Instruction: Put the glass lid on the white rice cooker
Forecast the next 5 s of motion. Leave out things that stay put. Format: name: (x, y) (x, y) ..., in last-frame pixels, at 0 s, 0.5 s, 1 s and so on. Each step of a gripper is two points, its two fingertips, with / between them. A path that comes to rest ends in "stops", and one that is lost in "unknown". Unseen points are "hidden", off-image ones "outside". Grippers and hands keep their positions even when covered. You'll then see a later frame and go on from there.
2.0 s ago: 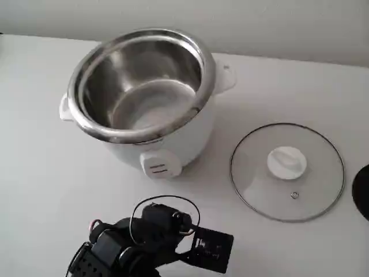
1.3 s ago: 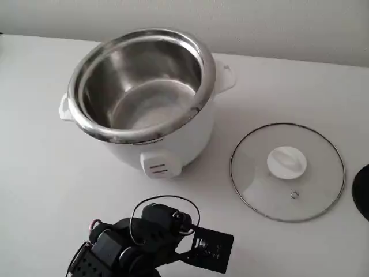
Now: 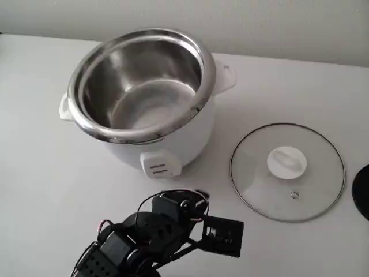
glass lid with white knob: (288, 171) (288, 171) (288, 171) (288, 171) (288, 172) (288, 174) (302, 169) (313, 147) (297, 118) (221, 92) (155, 79)
gripper: (208, 204)/(209, 201) (229, 179)/(231, 161) (269, 168)/(274, 149) (290, 157)/(296, 138) (298, 151)/(298, 150) (296, 148)/(296, 148) (315, 138)/(315, 137) (330, 108)/(330, 108) (305, 60)/(305, 60) (231, 16)/(231, 16) (146, 13)/(146, 13)

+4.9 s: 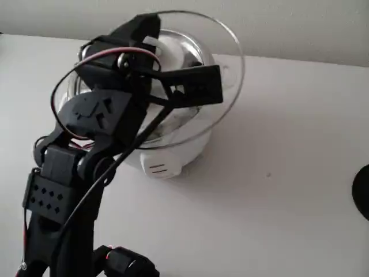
glass lid with white knob: (163, 79) (127, 80) (125, 81) (129, 78) (134, 73) (140, 77) (142, 81) stops
gripper: (153, 12)/(153, 12) (114, 16)/(114, 16) (116, 25)/(116, 25) (123, 24)/(123, 24) (126, 14)/(126, 14) (137, 33)/(137, 33) (142, 48)/(139, 36) (142, 76)/(136, 59) (137, 101)/(136, 100) (168, 161)/(168, 161) (176, 200)/(176, 200)

